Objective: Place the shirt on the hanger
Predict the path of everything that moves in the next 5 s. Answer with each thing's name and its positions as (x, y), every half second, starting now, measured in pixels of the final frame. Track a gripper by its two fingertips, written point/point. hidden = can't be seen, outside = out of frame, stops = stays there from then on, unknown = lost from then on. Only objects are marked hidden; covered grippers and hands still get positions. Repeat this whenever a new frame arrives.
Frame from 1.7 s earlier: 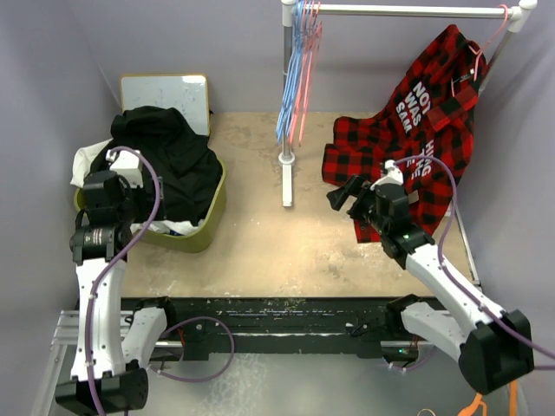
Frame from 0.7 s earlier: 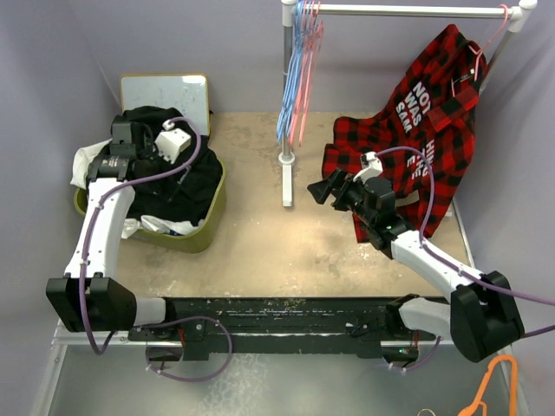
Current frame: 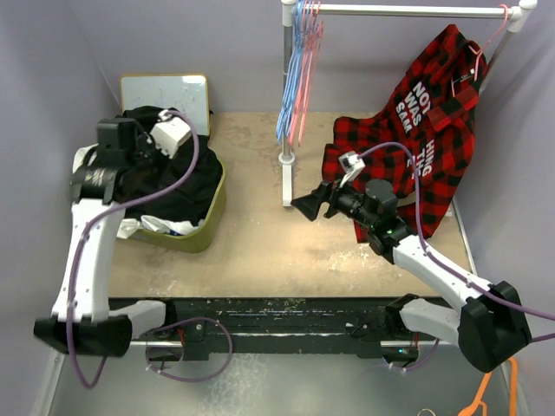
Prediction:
black shirt: (160, 166) (160, 166) (159, 165) (158, 165) (147, 164) (122, 164) (111, 166) (121, 171) (118, 174) (165, 158) (232, 149)
robot's left gripper: (166, 168)/(166, 168) (162, 181)/(185, 204) (171, 200)/(171, 200) (142, 156)/(143, 156) (91, 131)/(93, 131) outside outside outside outside (58, 101)/(61, 102) (96, 86)/(98, 87)
robot's right gripper: (292, 201)/(310, 192) (273, 202)/(290, 188) (275, 200)/(292, 184) (250, 212)/(268, 184) (201, 169)/(225, 141) (175, 158)/(197, 130) (176, 170)/(190, 139) (171, 164)/(181, 134) (180, 146)/(180, 145) (244, 31)/(245, 30) outside

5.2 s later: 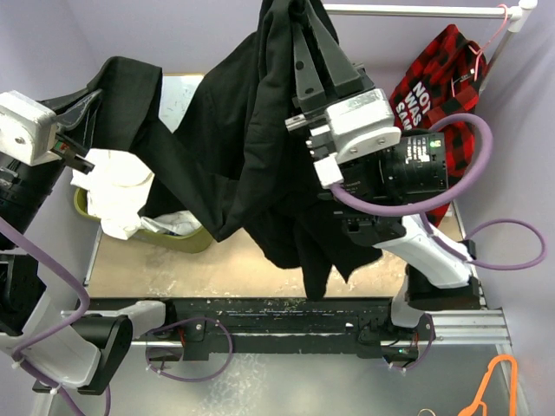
black shirt: (247, 158) (329, 133) (351, 151) (291, 226) (270, 250) (267, 255) stops
robot's left gripper: (98, 82)/(100, 83) (120, 73)/(123, 75) (146, 80)/(148, 81) (133, 161)/(134, 161) (91, 189)/(91, 189) (124, 186)/(127, 187) (144, 196)/(173, 213) (175, 203)/(197, 226) (198, 215)/(212, 242) (267, 241)/(267, 273) (271, 265)/(271, 270)
robot's right gripper: outside outside outside (214, 163)/(214, 162) (233, 170)/(234, 169) (219, 227)/(236, 206) (260, 198)/(282, 179) (257, 206)/(276, 193) (281, 201)/(304, 196) (351, 186)/(377, 204) (371, 187)/(396, 208)

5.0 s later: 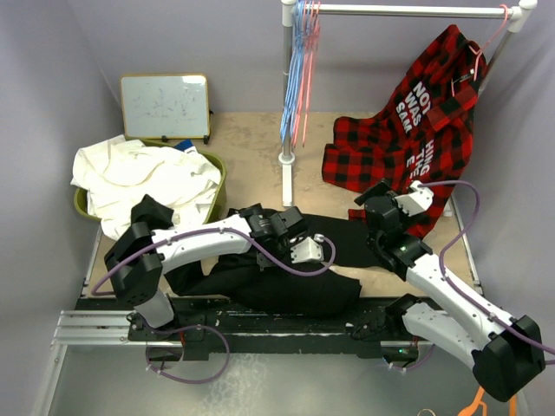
black shirt: (267, 258) (260, 248) (256, 254) (255, 256) (251, 251) (248, 240) (238, 179) (236, 221) (238, 234) (239, 239) (239, 239)
robot's left gripper: (270, 264)/(270, 264) (209, 200)/(209, 200) (194, 219)/(194, 220) (193, 217)/(193, 217) (190, 214)/(190, 214) (189, 175)/(189, 175) (165, 82)/(165, 83) (231, 235)/(231, 235) (228, 249)/(228, 249) (226, 247)/(226, 247) (226, 243)/(226, 243)
robot's right gripper: (369, 189)/(393, 209) (295, 208)/(318, 196) (248, 201)/(253, 176) (214, 216)/(214, 190) (220, 203)/(221, 203) (265, 169)/(265, 169) (283, 106)/(283, 105) (283, 246)/(283, 246) (274, 269)/(282, 245) (267, 278)/(268, 251) (249, 258)/(250, 256)

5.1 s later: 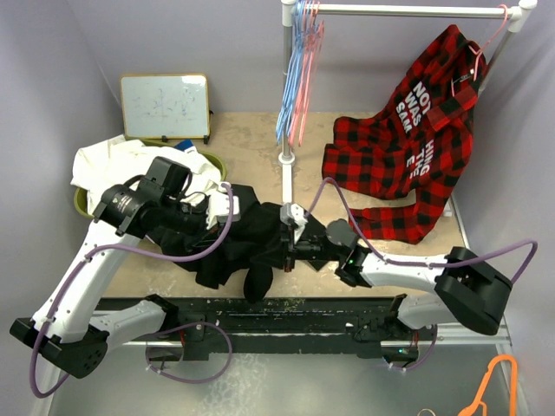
robot's left gripper: (226, 242)/(226, 242) (225, 234)/(225, 234) (208, 199)/(217, 221) (195, 186)/(211, 221) (231, 236)/(234, 267) (237, 207)/(237, 207) (240, 169)/(254, 196) (239, 192)/(244, 214) (256, 203)/(260, 219) (266, 215)/(267, 218) (244, 202)/(244, 202)
robot's right gripper: (250, 258)/(250, 258) (243, 271)/(243, 271) (258, 268)/(258, 268) (283, 247)/(282, 246) (296, 215)/(296, 215) (297, 226)/(297, 226) (293, 232)/(293, 232) stops

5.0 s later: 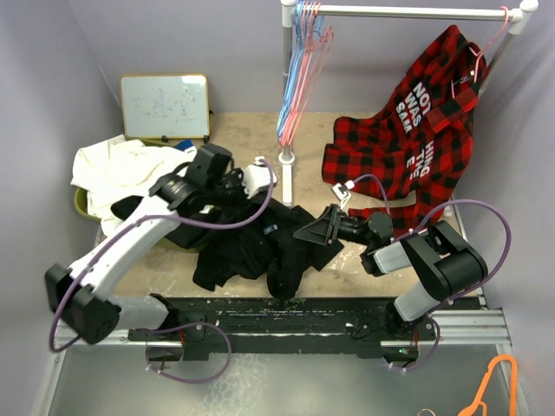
robot's left gripper: (250, 204)/(250, 204) (211, 192)/(211, 192) (206, 190)/(206, 190) (206, 190)/(206, 190) (203, 188)/(204, 188) (203, 182)/(203, 182) (210, 186)/(211, 186) (216, 196)/(216, 196) (219, 203)/(219, 203) (218, 201)/(218, 201) (216, 200)/(216, 200)
robot's right gripper: (294, 233)/(293, 232) (277, 222)/(289, 204) (251, 279)/(279, 260) (271, 270)/(296, 259) (277, 265)/(278, 265) (287, 269)/(291, 268) (259, 247)/(289, 234) (269, 222)/(270, 222) (268, 208)/(299, 193) (321, 81)/(352, 86) (298, 94)/(322, 94)

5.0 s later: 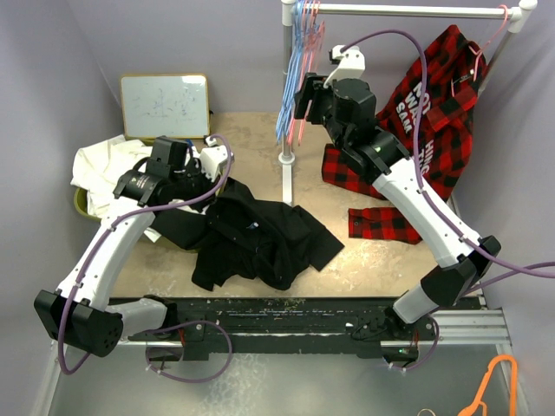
pink wire hanger: (310, 73) (310, 73) (314, 73) (325, 71) (338, 69) (363, 190) (336, 255) (314, 236) (293, 211) (274, 205) (259, 201)
robot's left gripper: (216, 200)/(216, 200) (214, 199)/(214, 199) (213, 199)/(213, 199) (213, 200)/(213, 200) (217, 202)/(217, 202) (233, 198)/(233, 198) (239, 194)/(239, 194) (240, 203)/(240, 203) (239, 205)/(239, 205) (237, 199)/(237, 199) (240, 196)/(243, 202)
robot's right gripper: (297, 94)/(322, 94) (307, 92)/(326, 92) (307, 98)/(318, 98) (321, 100)/(324, 100) (337, 91)/(338, 91) (366, 211)/(367, 211) (360, 284)/(360, 284) (335, 260)/(335, 259) (307, 235)/(307, 235) (285, 224)/(286, 224) (267, 220)/(268, 220)

